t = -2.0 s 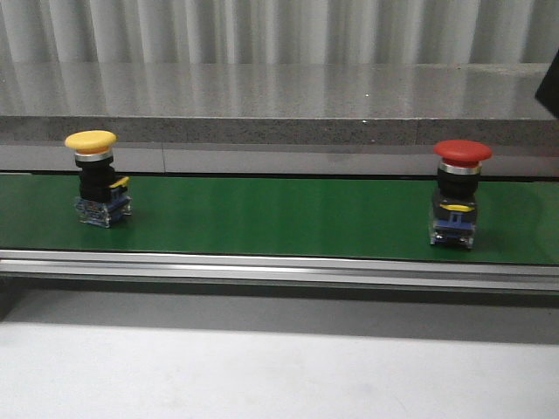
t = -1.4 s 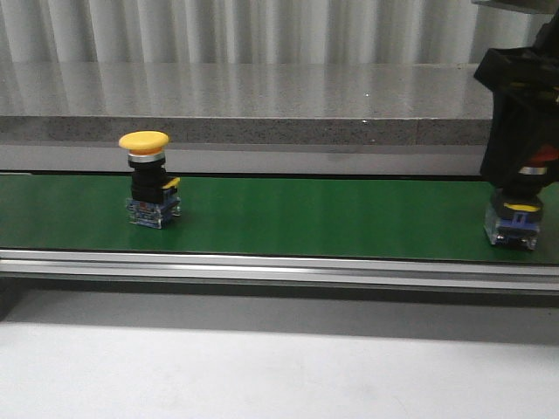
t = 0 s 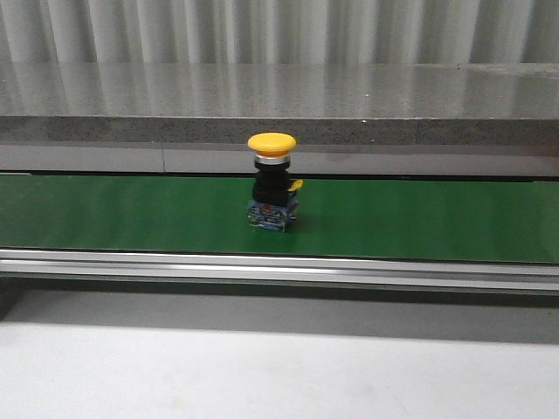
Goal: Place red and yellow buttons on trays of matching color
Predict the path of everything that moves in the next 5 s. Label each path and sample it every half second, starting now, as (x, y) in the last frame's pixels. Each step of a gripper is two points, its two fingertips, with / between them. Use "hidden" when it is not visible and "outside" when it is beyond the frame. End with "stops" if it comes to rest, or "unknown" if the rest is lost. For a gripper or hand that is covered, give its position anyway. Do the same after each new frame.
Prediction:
yellow mushroom push button: (273, 182) (319, 182) (365, 183) (412, 184) (461, 185) (511, 186) hidden hidden hidden hidden hidden
robot's right gripper: outside outside outside outside outside (551, 106)/outside (529, 163)/outside (554, 133)/outside outside outside outside

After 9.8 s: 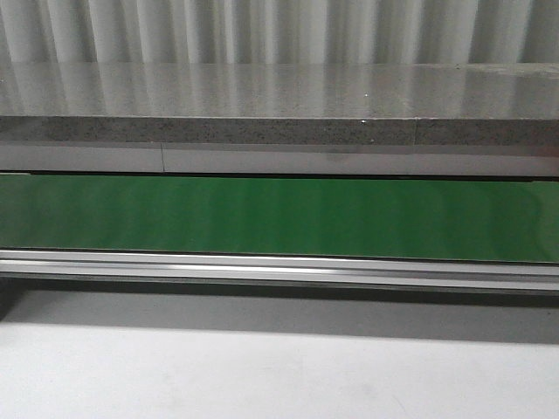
yellow mushroom push button: hidden hidden hidden hidden hidden hidden (20, 169) (43, 170) (84, 171) (126, 172) (168, 172)

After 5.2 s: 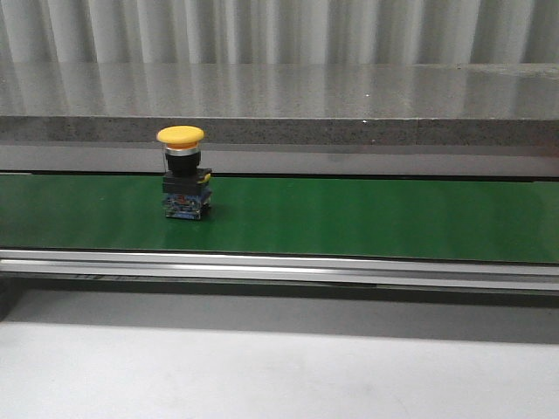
yellow mushroom push button: (184, 173) (231, 174) (272, 175) (314, 175) (358, 176) (403, 176) (448, 177) hidden hidden hidden hidden
red mushroom push button: hidden hidden hidden (45, 178) (80, 179) (123, 179) (165, 181) (210, 181) (255, 182) (300, 183) (343, 184)
robot's right gripper: outside outside outside outside (498, 57)/outside (372, 126)/(427, 120) (415, 157)/(447, 154) (494, 91)/(528, 92) outside outside outside

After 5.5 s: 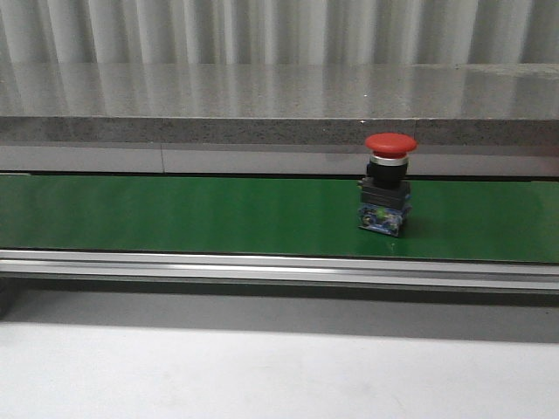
red mushroom push button: (387, 184) (436, 186) (489, 187) (539, 188) hidden hidden hidden hidden hidden hidden hidden

